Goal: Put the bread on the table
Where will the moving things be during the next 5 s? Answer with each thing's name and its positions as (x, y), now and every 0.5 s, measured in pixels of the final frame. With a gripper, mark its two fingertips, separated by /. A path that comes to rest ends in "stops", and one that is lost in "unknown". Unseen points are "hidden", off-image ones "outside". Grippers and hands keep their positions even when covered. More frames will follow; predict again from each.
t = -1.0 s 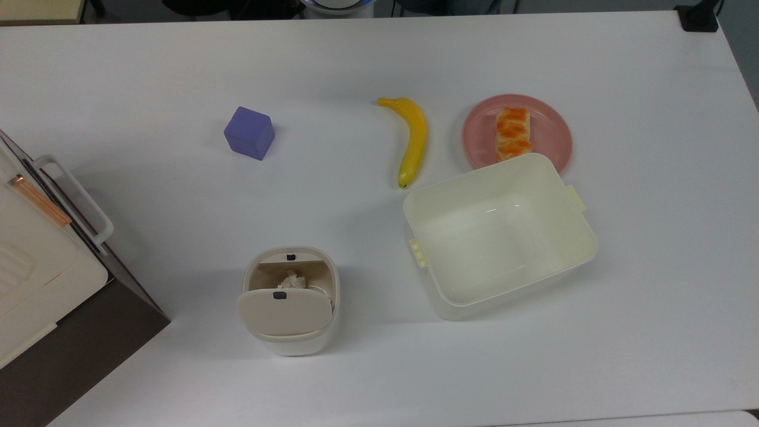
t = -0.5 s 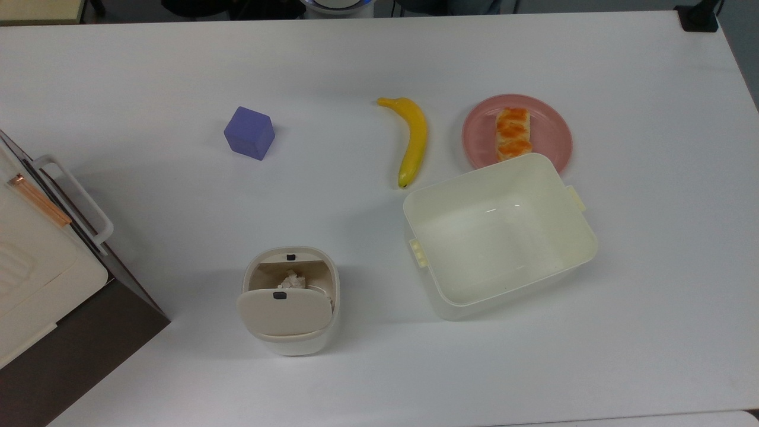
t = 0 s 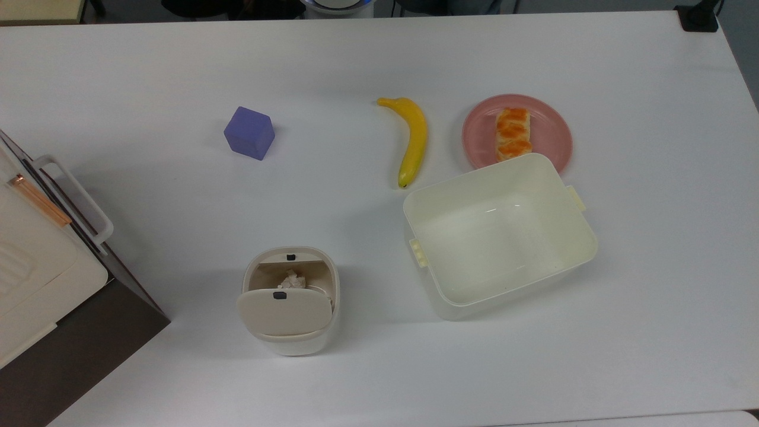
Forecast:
black two-finger gripper: outside outside (326, 40)/(397, 53) (382, 78)/(445, 91) (438, 90)/(494, 99) (479, 100)/(529, 106) (509, 128)/(557, 129) (511, 130)/(557, 130) (501, 133)/(545, 133) (499, 133)/(523, 134) (497, 130)/(504, 129)

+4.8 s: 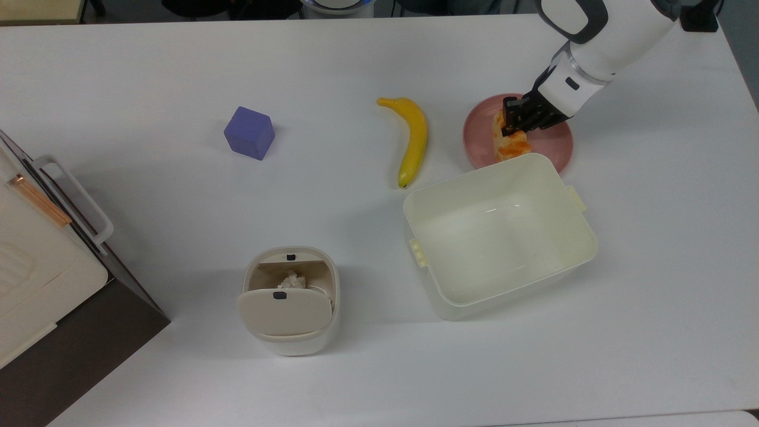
golden bread roll: (511, 135) (486, 133) (414, 136) (354, 139) (331, 142) (318, 143) (305, 139) stops
black two-finger gripper: (503, 133)/(510, 133) (481, 126)/(488, 125) (411, 127)/(418, 127) (351, 129)/(358, 130) (327, 131)/(334, 133) (313, 129)/(347, 139) (302, 126)/(355, 144) (293, 103)/(351, 126) (261, 51)/(328, 70) (233, 15)/(307, 24) (232, 14)/(306, 21)

